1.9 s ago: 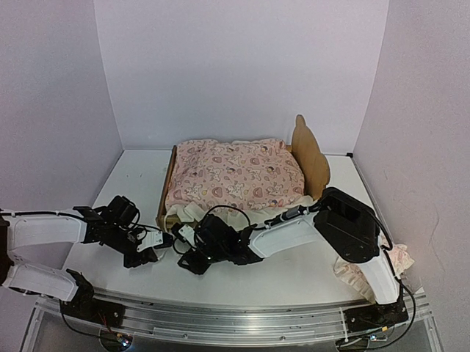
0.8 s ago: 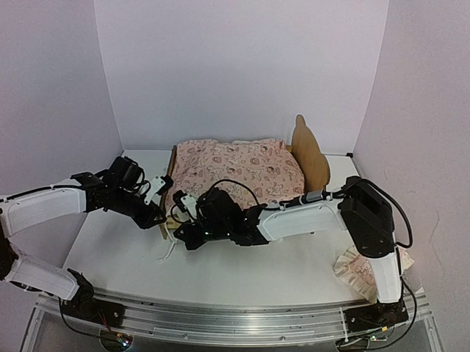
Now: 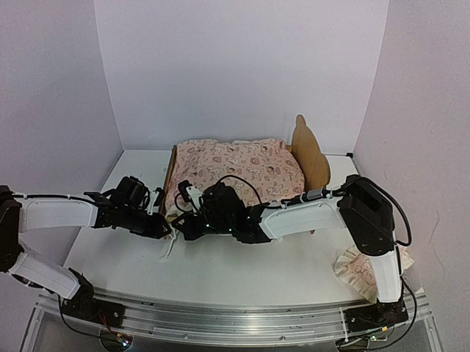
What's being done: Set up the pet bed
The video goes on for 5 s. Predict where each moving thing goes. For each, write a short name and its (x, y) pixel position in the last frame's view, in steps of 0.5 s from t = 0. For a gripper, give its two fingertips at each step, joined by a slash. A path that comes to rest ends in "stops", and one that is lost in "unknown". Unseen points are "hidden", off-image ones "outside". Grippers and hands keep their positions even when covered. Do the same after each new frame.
robot's left gripper: (163, 230)/(170, 231) (170, 232)/(170, 232) (163, 227)/(163, 227) (162, 227)/(162, 227) (158, 219)/(170, 230) (147, 208)/(151, 216) (150, 230)/(152, 249) (158, 232)/(158, 234) (158, 232)/(158, 232) stops
robot's right gripper: (174, 224)/(174, 224) (175, 223)/(175, 223) (172, 224)/(172, 224) (159, 225)/(159, 225) (157, 229)/(157, 229) (159, 234)/(159, 234) (159, 233)/(159, 233) (159, 232)/(159, 232) (163, 234)/(165, 234) (168, 239)/(179, 234) (176, 250)/(177, 250)

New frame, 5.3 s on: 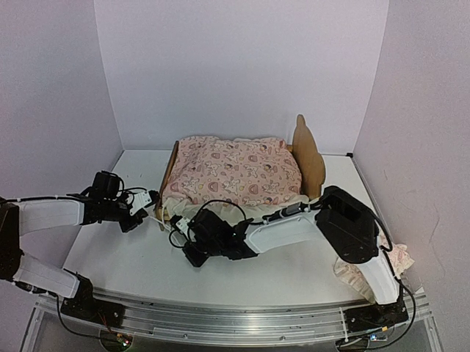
large pink cushion with white frill and ties: (234, 177) (235, 178) (234, 180) (233, 181) (232, 182) (232, 183) (231, 184) (231, 185) stops
robot's left gripper: (146, 215)/(146, 215) (129, 221)/(129, 221) (129, 231)/(129, 231) (129, 233)/(129, 233) (124, 212)/(129, 227) (176, 202)/(177, 224) (183, 211)/(182, 229) (181, 217)/(181, 217) (169, 219)/(169, 219) (168, 216)/(168, 229) (191, 208)/(190, 228)
robot's right gripper: (185, 248)/(185, 248) (193, 215)/(193, 215) (174, 222)/(174, 222) (149, 256)/(149, 256) (171, 260)/(179, 248) (276, 191)/(292, 188) (289, 209)/(301, 207) (296, 207)/(296, 207) (297, 206)/(297, 206) (291, 202)/(303, 199) (302, 218)/(309, 217)

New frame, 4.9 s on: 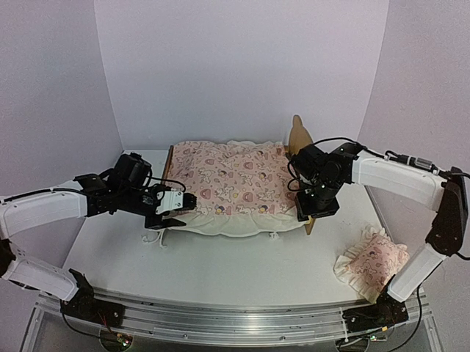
large pink cushion with white frill and ties: (231, 188) (230, 188) (229, 188) (229, 188) (229, 188) (222, 183) stops
robot's left gripper: (185, 206)/(185, 225) (228, 201)/(229, 223) (256, 189)/(260, 212) (265, 208)/(267, 223) (266, 207)/(266, 207) (256, 183)/(256, 183) (246, 175)/(246, 175) (242, 175)/(242, 175) (242, 177)/(242, 177) stops
robot's right gripper: (299, 219)/(316, 216) (297, 212)/(297, 212) (269, 184)/(269, 184) (291, 197)/(298, 197) (300, 216)/(312, 215) (295, 207)/(306, 205) (287, 213)/(291, 212) (273, 219)/(279, 215) (274, 206)/(281, 203) (267, 200)/(275, 196) (260, 205)/(267, 202)

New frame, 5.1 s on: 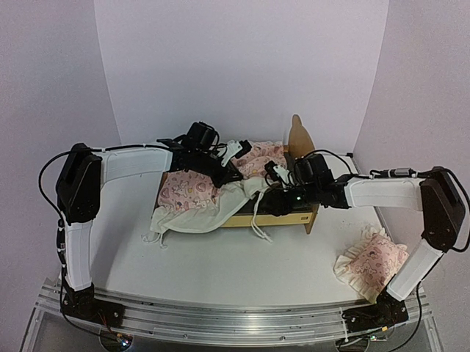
robot's left gripper: (241, 178)/(241, 178) (240, 178)/(240, 178) (240, 179)/(240, 179) (239, 180)/(239, 180) (238, 180)/(238, 180) (238, 179)/(238, 179) (237, 179)/(237, 179) (235, 178)/(238, 185) (234, 175)/(236, 182) (243, 225)/(245, 231) (250, 222)/(251, 228)
robot's right gripper: (258, 207)/(266, 203) (257, 204)/(262, 203) (258, 212)/(263, 210) (262, 212)/(263, 212) (277, 185)/(277, 185) (265, 198)/(265, 198) (277, 207)/(277, 207) (261, 219)/(261, 219) (252, 208)/(252, 208) (254, 216)/(254, 216) (254, 214)/(254, 214)

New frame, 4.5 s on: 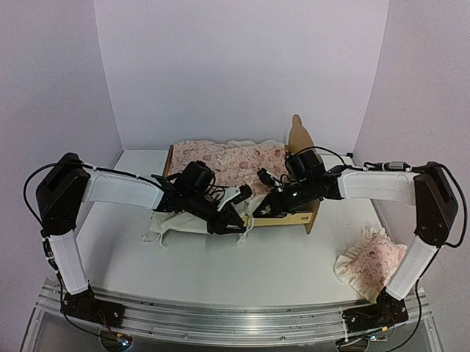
robot's left gripper: (243, 225)/(245, 231) (250, 222)/(251, 228) (245, 226)/(245, 226) (234, 222)/(234, 223) (232, 223)/(232, 223) (232, 222)/(232, 223) (232, 222)/(232, 222) (235, 212)/(235, 212) (233, 205)/(233, 205) (235, 205)/(235, 205) (237, 203)/(237, 203)
robot's right gripper: (254, 216)/(254, 216) (254, 214)/(254, 214) (272, 214)/(272, 214) (282, 213)/(282, 213) (270, 247)/(283, 241) (271, 239)/(282, 236) (273, 245)/(273, 245) (284, 184)/(284, 184) (289, 206)/(289, 206) (280, 209)/(290, 205) (284, 215)/(286, 214)

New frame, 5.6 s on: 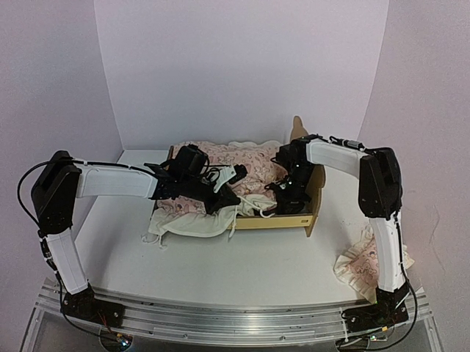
robot's left gripper: (239, 202)/(239, 202) (239, 205)/(240, 205) (237, 203)/(237, 203) (237, 203)/(237, 203) (237, 200)/(237, 200) (237, 200)/(237, 200) (244, 209)/(244, 209) (258, 223)/(258, 223) (272, 240)/(273, 246) (243, 213)/(236, 237) (199, 191)/(199, 206)
robot's right gripper: (280, 222)/(286, 222) (278, 219)/(289, 214) (284, 209)/(295, 207) (284, 220)/(285, 220) (277, 228)/(277, 228) (277, 233)/(282, 232) (281, 206)/(288, 205) (295, 211)/(308, 210) (292, 227)/(307, 225) (281, 212)/(297, 217) (270, 212)/(281, 217)

